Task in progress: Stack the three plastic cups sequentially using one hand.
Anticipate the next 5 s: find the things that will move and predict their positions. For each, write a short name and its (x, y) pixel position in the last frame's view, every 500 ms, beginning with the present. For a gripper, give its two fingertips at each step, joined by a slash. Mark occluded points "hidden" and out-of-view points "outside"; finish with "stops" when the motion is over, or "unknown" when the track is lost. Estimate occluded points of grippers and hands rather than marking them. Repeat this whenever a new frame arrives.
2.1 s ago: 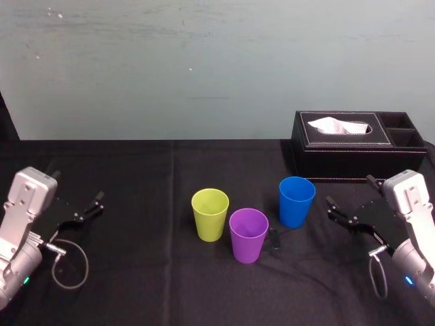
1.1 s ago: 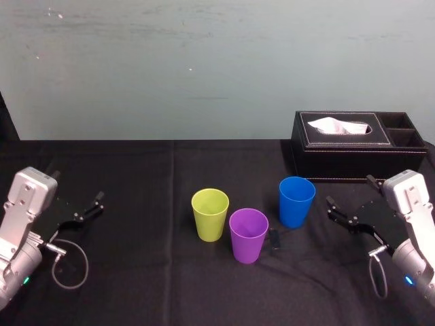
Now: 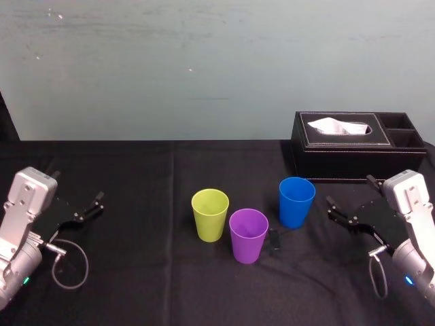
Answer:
blue plastic cup: (296, 201) (296, 201) (296, 201) (296, 201) (296, 201) (296, 201) (296, 201) (296, 201) (295, 201) (295, 195) (291, 174)
robot's right gripper: (330, 196)/(367, 178) (327, 199)/(364, 180) (309, 222)/(343, 205) (292, 223)/(326, 209) (286, 217)/(319, 204) (282, 214)/(315, 202) (279, 212)/(312, 200) (278, 212)/(311, 200) (281, 210)/(306, 201) (283, 210)/(305, 201) (282, 183)/(306, 173)

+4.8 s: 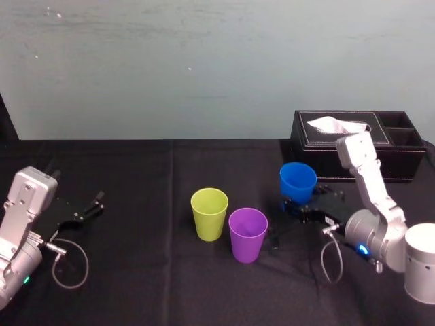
blue plastic cup: (297, 187) (281, 155) (244, 146) (220, 158) (214, 170) (210, 178) (209, 182) (209, 183) (209, 194) (210, 209) (210, 209)
robot's right gripper: (285, 198)/(308, 189) (270, 166)/(293, 155) (231, 155)/(253, 143) (207, 171)/(228, 157) (201, 185)/(223, 171) (200, 191)/(221, 177) (199, 193)/(220, 179) (199, 196)/(220, 182) (195, 198)/(224, 179) (195, 197)/(225, 177) (219, 178)/(252, 160)

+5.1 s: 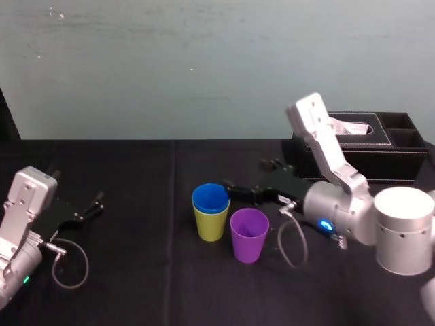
robot's right gripper: (227, 183)/(260, 165) (259, 211)/(292, 191) (262, 246)/(296, 219) (255, 264)/(290, 239) (245, 262)/(280, 239) (239, 258)/(273, 236) (236, 256)/(270, 234) (233, 252)/(267, 232) (231, 252)/(265, 233) (231, 251)/(266, 232) (228, 247)/(262, 229)

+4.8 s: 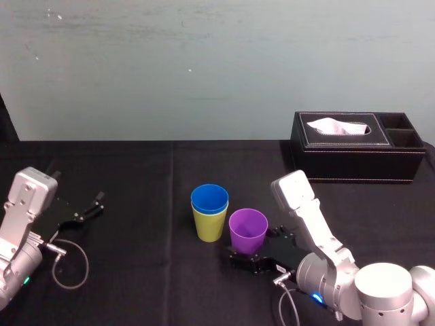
purple plastic cup: (248, 234) (248, 234) (248, 234) (246, 235) (247, 233) (254, 200) (247, 174) (229, 167) (219, 167) (216, 171) (212, 175)
robot's right gripper: (230, 248)/(264, 229) (227, 246)/(261, 228) (226, 246)/(260, 227) (230, 243)/(255, 230) (232, 241)/(257, 227) (247, 213)/(272, 201) (231, 179)/(257, 166) (210, 175)/(234, 162) (203, 177)/(228, 163) (198, 182)/(223, 168) (194, 185)/(218, 172)

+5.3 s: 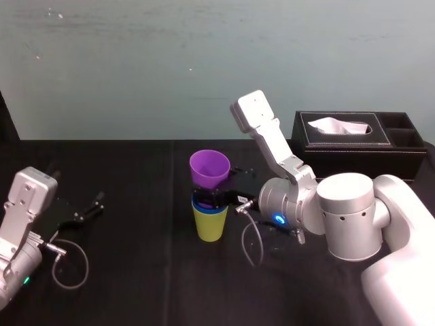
purple plastic cup: (209, 177) (209, 181) (210, 191) (210, 204) stops
robot's right gripper: (194, 186)/(219, 173) (195, 192)/(219, 179) (195, 191)/(219, 178) (190, 194)/(224, 176) (204, 177)/(239, 160) (252, 179)/(291, 168) (275, 194)/(315, 188) stops

